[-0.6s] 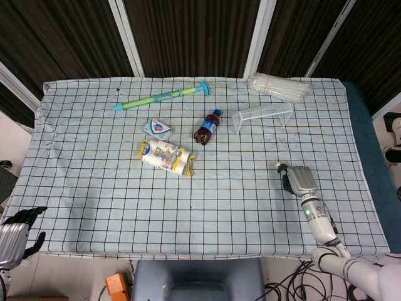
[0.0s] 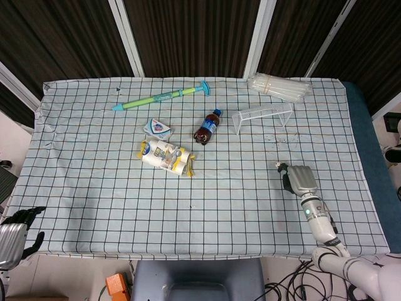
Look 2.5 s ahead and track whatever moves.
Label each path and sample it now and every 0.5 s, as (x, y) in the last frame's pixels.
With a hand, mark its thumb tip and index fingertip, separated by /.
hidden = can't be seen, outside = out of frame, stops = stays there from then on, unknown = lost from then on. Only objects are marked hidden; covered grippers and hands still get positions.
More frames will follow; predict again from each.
small soccer ball: (278, 165) (275, 152) (268, 131) (263, 125) stops
right robot hand: (283, 172)/(279, 171) (286, 174)/(280, 164) (288, 174)/(281, 155) (289, 175)/(282, 155) (295, 177)/(288, 158) (305, 181)/(299, 170)

